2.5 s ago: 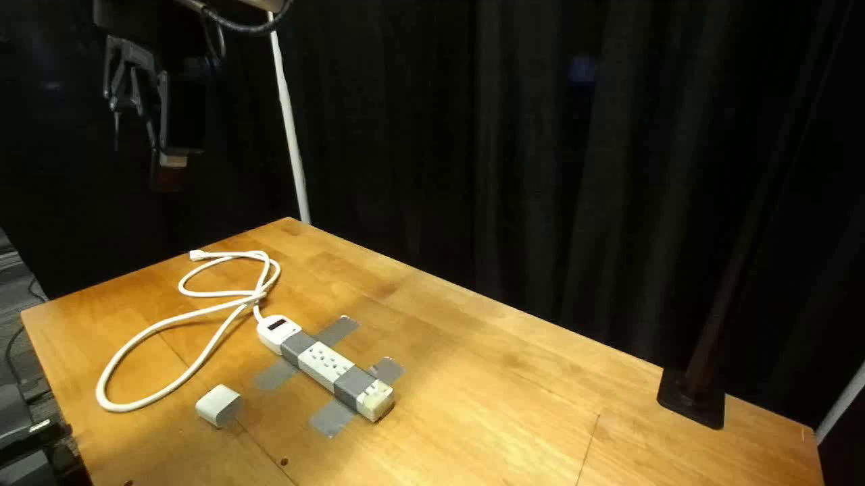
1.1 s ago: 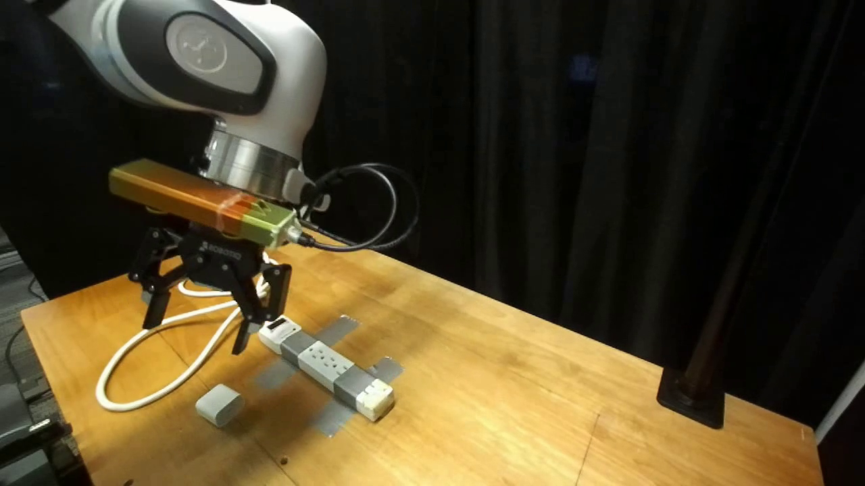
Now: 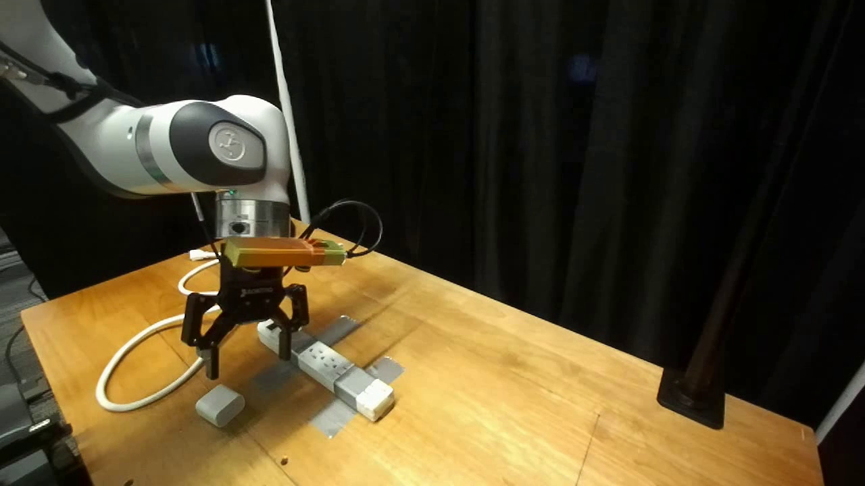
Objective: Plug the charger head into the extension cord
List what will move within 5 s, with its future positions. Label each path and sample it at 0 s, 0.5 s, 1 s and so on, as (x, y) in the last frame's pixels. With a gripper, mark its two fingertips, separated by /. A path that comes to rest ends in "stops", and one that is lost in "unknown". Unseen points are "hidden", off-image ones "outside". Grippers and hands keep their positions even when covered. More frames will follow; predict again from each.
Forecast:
white charger head: (219, 406) (220, 406) (221, 406) (222, 406) (224, 404) (237, 397) (247, 398) (262, 389) (293, 361) (312, 333) (330, 334)
gripper: (284, 359)/(218, 377) (267, 368)/(215, 390) (259, 372)/(210, 396) (254, 382)/(211, 419) (252, 382)/(199, 422) (257, 391)/(227, 412) (270, 398)/(236, 423) (279, 400)/(250, 421) (321, 359)/(293, 378) (332, 327)/(302, 345) (354, 323)/(324, 341)

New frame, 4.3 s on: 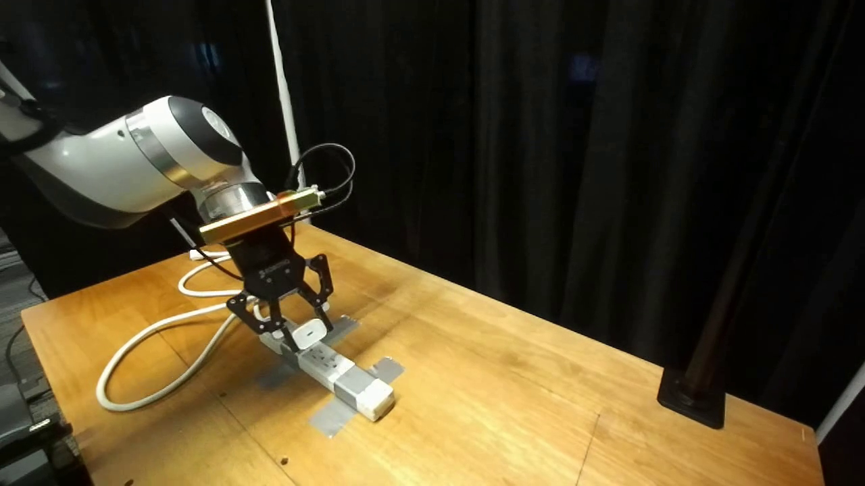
white charger head: (308, 333) (321, 332) (349, 337) (354, 348) (345, 337) (337, 335) (332, 346) stops
gripper: (330, 330)/(301, 349) (344, 325)/(313, 343) (374, 325)/(348, 343) (376, 339)/(351, 355) (368, 323)/(343, 339) (357, 322)/(329, 338) (354, 338)/(326, 353) stops

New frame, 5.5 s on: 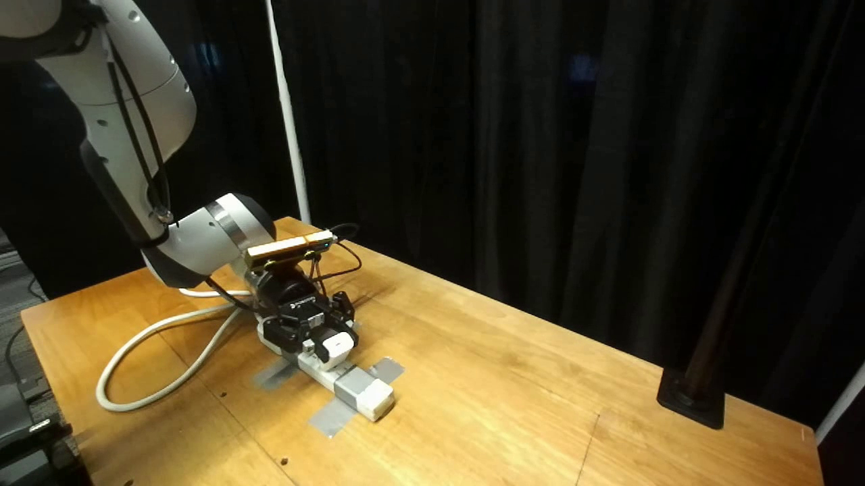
gripper: (356, 341)/(331, 355) (356, 339)/(331, 353) (356, 339)/(331, 352) (354, 337)/(330, 351) (341, 332)/(318, 345) (342, 333)/(318, 346) (346, 339)/(306, 368) (340, 327)/(296, 355) (321, 311)/(281, 333) (331, 328)/(320, 338) (319, 328)/(317, 330)

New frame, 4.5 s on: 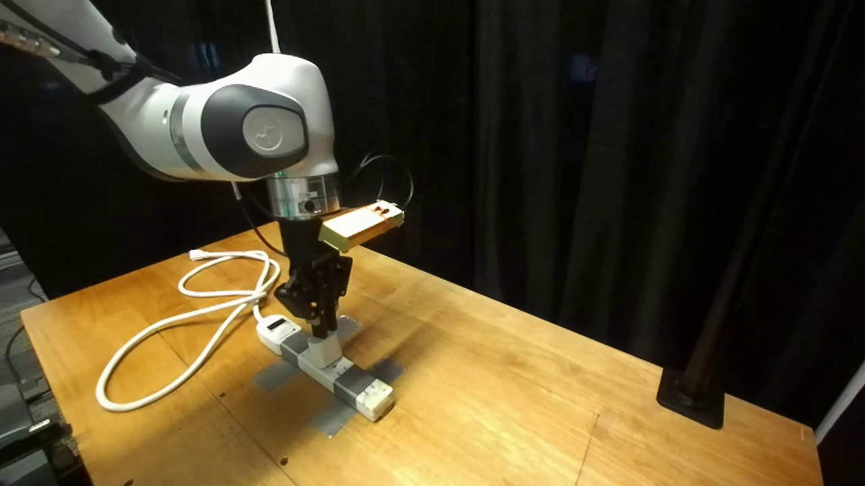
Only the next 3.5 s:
gripper: (331, 329)/(321, 337) (318, 327)/(316, 329) (322, 332)/(319, 334) (325, 336)/(322, 339) (329, 340)/(326, 343) (327, 341)/(323, 344) (323, 344)/(304, 363) (263, 328)/(214, 361)

